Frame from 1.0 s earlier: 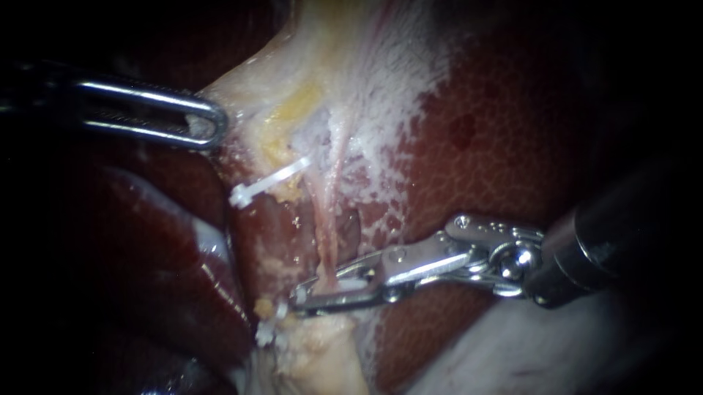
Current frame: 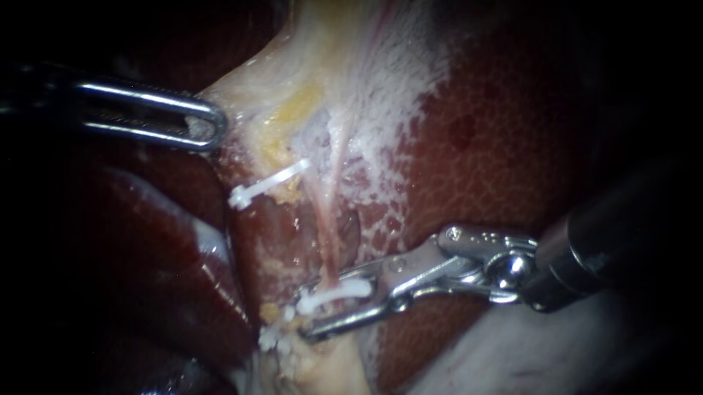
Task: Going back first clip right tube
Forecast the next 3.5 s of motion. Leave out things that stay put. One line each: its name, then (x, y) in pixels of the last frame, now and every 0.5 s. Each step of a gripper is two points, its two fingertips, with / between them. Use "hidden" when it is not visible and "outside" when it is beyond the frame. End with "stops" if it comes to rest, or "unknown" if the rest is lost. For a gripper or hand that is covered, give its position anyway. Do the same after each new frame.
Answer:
pale yellowish gallbladder: (299, 98) (298, 98) (298, 98) (298, 99) (298, 100) (304, 102) (318, 106) (327, 108)
white surgical clip: (334, 292) (334, 291) (334, 291) (335, 291) (336, 291) (341, 290) (347, 290) (349, 290)
white surgical clip: (268, 184) (267, 185) (266, 186) (267, 187) (268, 188) (277, 193) (310, 202) (337, 208)
left gripper: (225, 127)/(221, 137) (224, 129)/(220, 138) (223, 130)/(219, 140) (224, 131)/(219, 141) (225, 132)/(220, 142) (234, 141)/(229, 151) (269, 163)/(264, 172) (298, 179)/(292, 189)
right gripper: (310, 285)/(303, 335) (322, 268)/(321, 326) (334, 250)/(338, 317) (371, 219)/(380, 293) (414, 187)/(423, 264) (428, 181)/(437, 260) (429, 187)/(438, 265) (429, 188)/(439, 266)

